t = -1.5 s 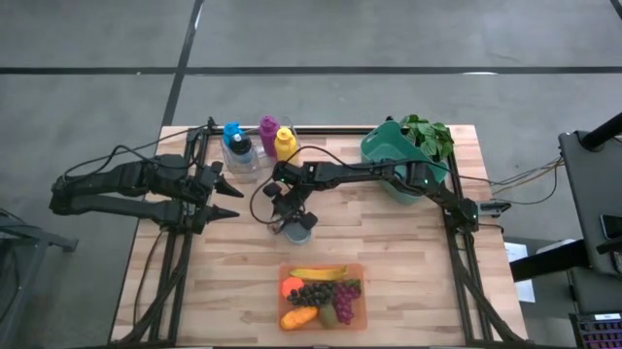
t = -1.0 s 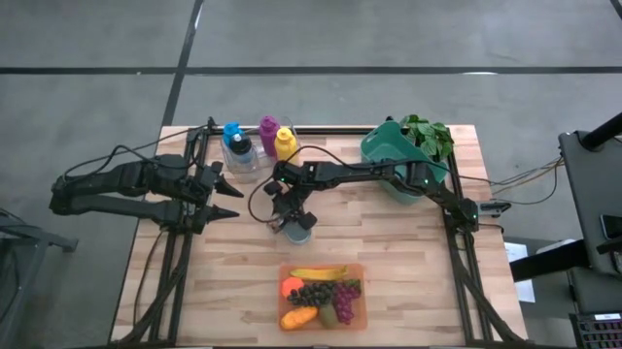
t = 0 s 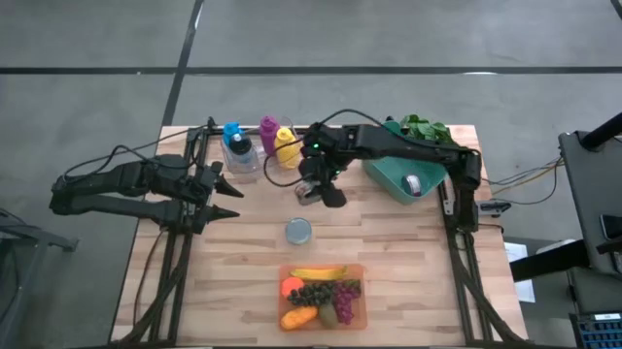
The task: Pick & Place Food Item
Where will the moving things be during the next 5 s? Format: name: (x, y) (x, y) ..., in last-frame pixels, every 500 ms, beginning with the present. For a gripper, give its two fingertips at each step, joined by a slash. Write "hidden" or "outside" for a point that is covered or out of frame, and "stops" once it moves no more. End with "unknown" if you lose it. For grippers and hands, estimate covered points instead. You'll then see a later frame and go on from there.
small can with pink label: (307, 193) (339, 178) (371, 163) (392, 156) (394, 162) stops
robot's right gripper: (309, 197)/(305, 189) (340, 179)/(340, 170) (370, 161)/(375, 154) (391, 151)/(398, 149) (391, 151)/(399, 149) (385, 158)/(394, 157) (385, 156)/(398, 153) (390, 142)/(402, 140) (376, 152)/(383, 144) (354, 209)/(353, 194) (333, 234)/(332, 218)

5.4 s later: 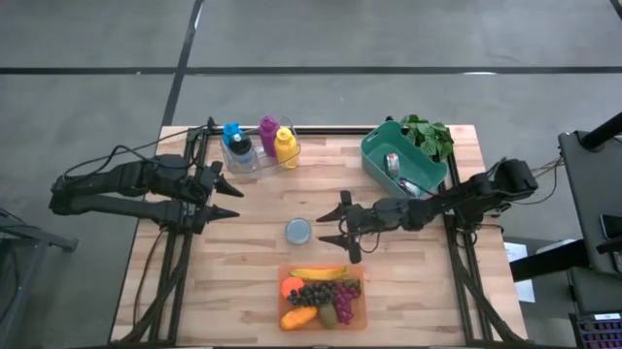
silver can with green label: (298, 231) (298, 231) (298, 231) (298, 231) (298, 231) (298, 231) (298, 231) (298, 231) (299, 231) (303, 229) (310, 226)
robot's left gripper: (244, 197)/(239, 215) (245, 197)/(242, 213) (260, 206)/(259, 222) (266, 213)/(266, 229) (268, 212)/(267, 229) (270, 212)/(270, 229) (273, 212)/(272, 229) (276, 213)/(276, 229) (281, 221)/(280, 237) (289, 222)/(288, 237) (295, 220)/(294, 236)
robot's right gripper: (318, 237)/(317, 221) (305, 234)/(306, 217) (308, 236)/(308, 220) (304, 238)/(304, 223) (298, 237)/(298, 227) (305, 231)/(305, 228) (307, 230)/(307, 229) (309, 230)/(309, 229) (310, 231)/(310, 229) stops

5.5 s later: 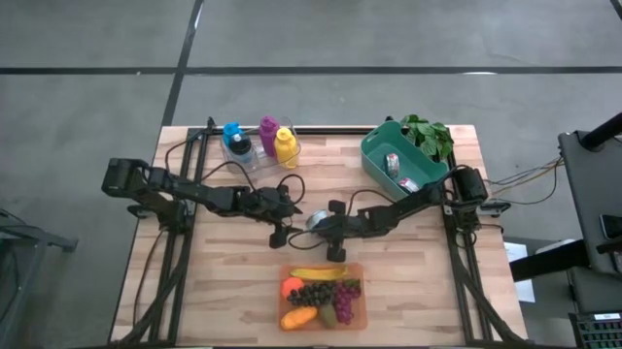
silver can with green label: (318, 222) (311, 226) (305, 229) stops
robot's left gripper: (302, 215)/(302, 232) (302, 215)/(302, 232) (299, 217)/(302, 231) (288, 207)/(295, 223) (296, 212)/(303, 226) (299, 221)/(305, 236) (298, 225)/(304, 240) stops
robot's right gripper: (318, 233)/(318, 231) (316, 235)/(316, 234) (321, 227)/(321, 226) (333, 227)/(333, 226) (343, 216)/(344, 215) (360, 207)/(360, 205) stops

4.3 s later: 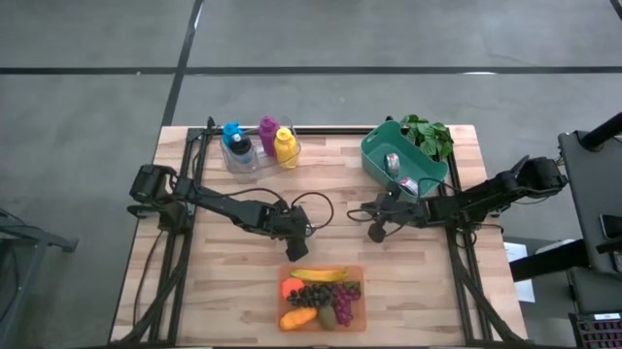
silver can with green label: (303, 230) (304, 230) (304, 230) (305, 230) (312, 230) (327, 219) (333, 209) stops
robot's left gripper: (299, 227)/(304, 239) (300, 229)/(303, 236) (300, 229)/(303, 236) (300, 229)/(303, 236) (308, 229)/(311, 236) (326, 212)/(329, 219) (331, 206)/(334, 213) stops

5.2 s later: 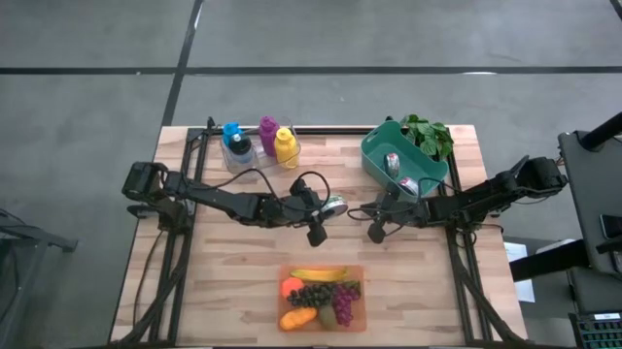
robot's right gripper: (360, 208)/(360, 207) (360, 206)/(360, 205) (355, 210)/(361, 198) (352, 214)/(361, 194) (352, 214)/(361, 194) (348, 210)/(357, 190) (347, 215)/(354, 196) (355, 216)/(359, 197) (358, 217)/(360, 191) (340, 228)/(340, 201) (332, 231)/(331, 205)

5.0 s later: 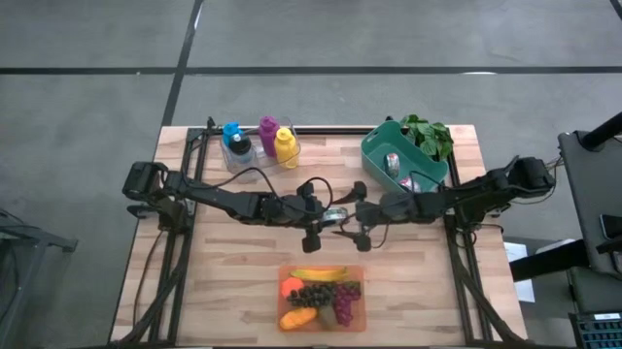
silver can with green label: (334, 217) (333, 217) (333, 217) (333, 217) (333, 217) (333, 217) (334, 217) (335, 214) (344, 203) (382, 171) (407, 153)
robot's left gripper: (333, 215)/(334, 223) (333, 215)/(334, 223) (333, 215)/(334, 223) (333, 214)/(334, 223) (333, 214)/(334, 223) (331, 203)/(335, 218) (329, 195)/(336, 221) (323, 200)/(327, 226) (287, 193)/(290, 220) (273, 185)/(276, 212) (271, 185)/(275, 211)
robot's right gripper: (332, 231)/(331, 205) (339, 225)/(339, 199) (338, 226)/(339, 201) (338, 219)/(339, 211) (339, 221)/(339, 212) (339, 220)/(339, 212) (339, 221)/(339, 213) (340, 221)/(339, 213) (345, 208)/(346, 200) (383, 176)/(388, 170) (412, 155)/(420, 152)

